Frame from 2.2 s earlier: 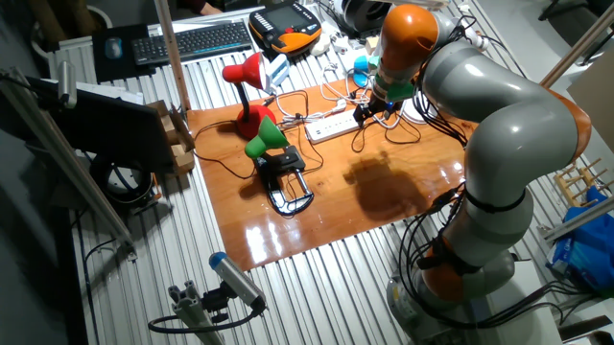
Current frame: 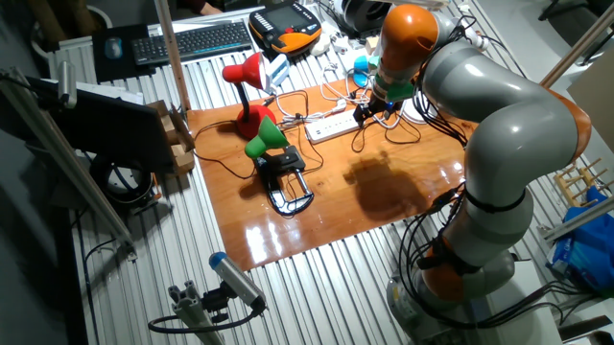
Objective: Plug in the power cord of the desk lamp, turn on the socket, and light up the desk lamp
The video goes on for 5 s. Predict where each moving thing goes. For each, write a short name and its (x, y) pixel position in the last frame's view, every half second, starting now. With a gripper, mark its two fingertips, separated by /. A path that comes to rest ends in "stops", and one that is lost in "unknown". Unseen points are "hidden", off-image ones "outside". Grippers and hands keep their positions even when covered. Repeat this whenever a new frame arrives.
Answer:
gripper: (359, 125)/(384, 119) (359, 125)/(384, 119) (360, 125)/(384, 119) (365, 124)/(378, 120) (369, 122)/(373, 121) (370, 119)/(370, 119) (368, 116)/(368, 116) (367, 115)/(367, 115) stops

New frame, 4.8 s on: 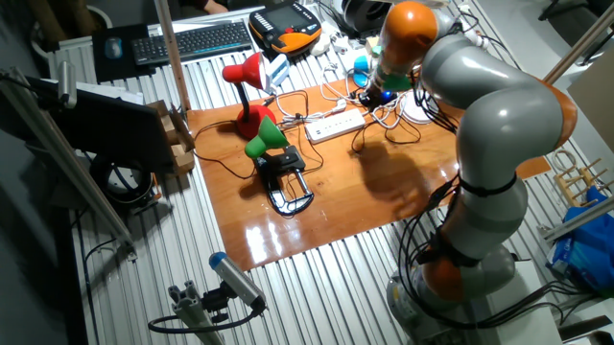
gripper: (369, 111)/(369, 111) (369, 111)/(369, 111) (369, 111)/(369, 111) (369, 107)/(369, 107) (368, 103)/(368, 103) (368, 100)/(368, 100) (366, 99)/(366, 99) (366, 99)/(366, 99) (366, 98)/(366, 98) (366, 92)/(366, 92) (363, 91)/(363, 91)

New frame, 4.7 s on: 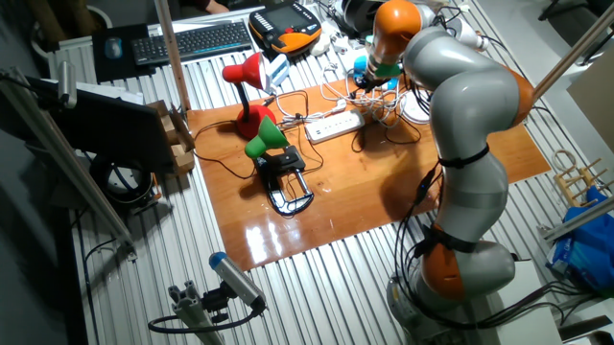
gripper: (366, 92)/(366, 92) (363, 91)/(363, 91) (362, 92)/(362, 92) (359, 96)/(359, 96) (357, 97)/(357, 97) (354, 97)/(360, 96) stops

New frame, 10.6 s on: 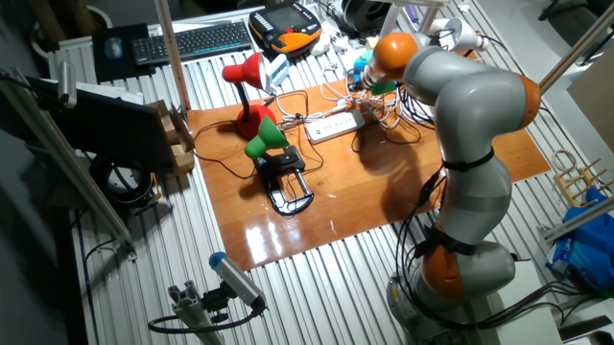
gripper: (354, 91)/(358, 90) (357, 86)/(360, 85) (355, 88)/(358, 87) (354, 91)/(358, 90) (353, 94)/(357, 93) (354, 95)/(358, 94) (352, 99)/(356, 98) (353, 100)/(357, 99) (353, 100)/(357, 100) stops

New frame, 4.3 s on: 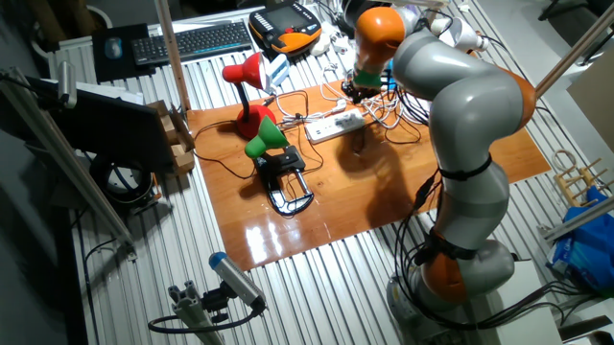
black power plug: (349, 94) (351, 97) (352, 100) (353, 103) (354, 105) (354, 107) (353, 110) (351, 112) stops
gripper: (353, 101)/(357, 101) (353, 103)/(356, 104) (353, 105)/(357, 107) (353, 106)/(357, 108) (351, 108)/(354, 111) (352, 108)/(354, 111) (349, 110)/(351, 113) (346, 112)/(348, 115) stops

